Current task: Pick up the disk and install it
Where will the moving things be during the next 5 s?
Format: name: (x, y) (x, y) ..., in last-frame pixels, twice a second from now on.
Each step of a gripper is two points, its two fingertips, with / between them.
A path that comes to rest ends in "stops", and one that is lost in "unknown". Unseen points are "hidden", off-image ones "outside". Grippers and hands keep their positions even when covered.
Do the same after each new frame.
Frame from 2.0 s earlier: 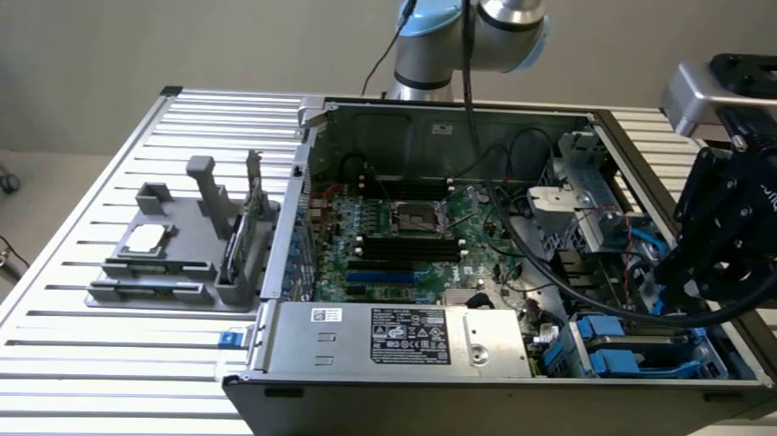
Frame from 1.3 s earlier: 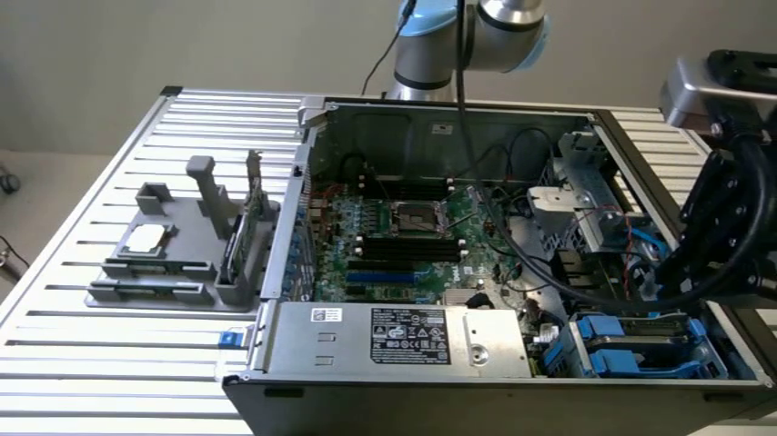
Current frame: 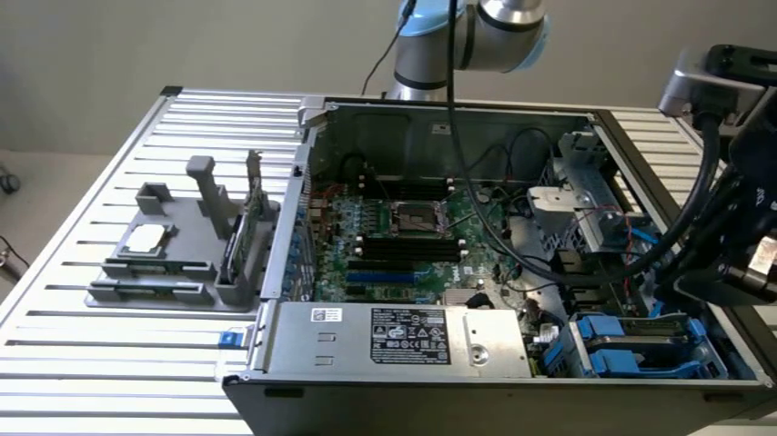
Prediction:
gripper: (662, 290)/(658, 308) (663, 291)/(657, 307) (664, 292)/(656, 307) (665, 293)/(655, 307) (666, 294)/(653, 307) (667, 296)/(652, 307) (668, 297)/(652, 307) (669, 299)/(651, 306) stops

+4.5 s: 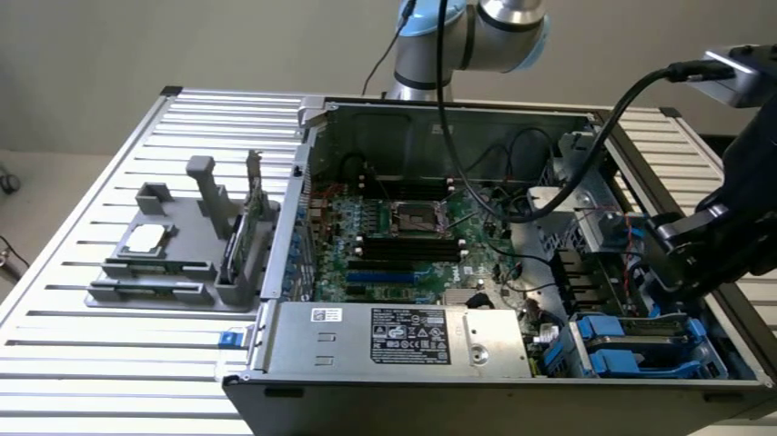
dark disk drive: (654, 286) (654, 286) (654, 287) (654, 288) (654, 288) (655, 289) (657, 291) (659, 292) (668, 293) (675, 293) (682, 292)
gripper: (670, 302)/(649, 306) (671, 304)/(648, 306) (671, 306)/(648, 306) (671, 308)/(647, 306) (671, 310)/(647, 306) (671, 312)/(646, 306) (670, 314)/(645, 307) (671, 316)/(646, 308) (681, 316)/(656, 307) (692, 317)/(667, 307) (698, 319)/(672, 309)

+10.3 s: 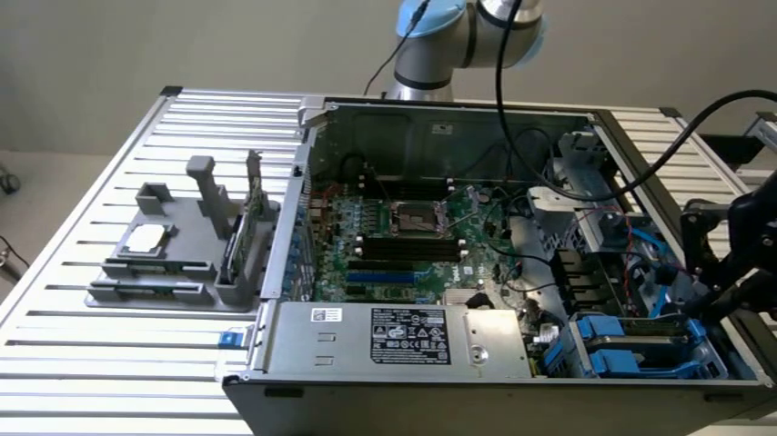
gripper: (694, 323)/(682, 316) (690, 322)/(679, 314) (694, 320)/(683, 313) (693, 320)/(682, 313) (686, 318)/(675, 311) (687, 318)/(676, 310) (689, 320)/(679, 312) (691, 320)/(680, 313) (688, 321)/(677, 314) (685, 319)/(674, 311) (676, 312)/(676, 312)

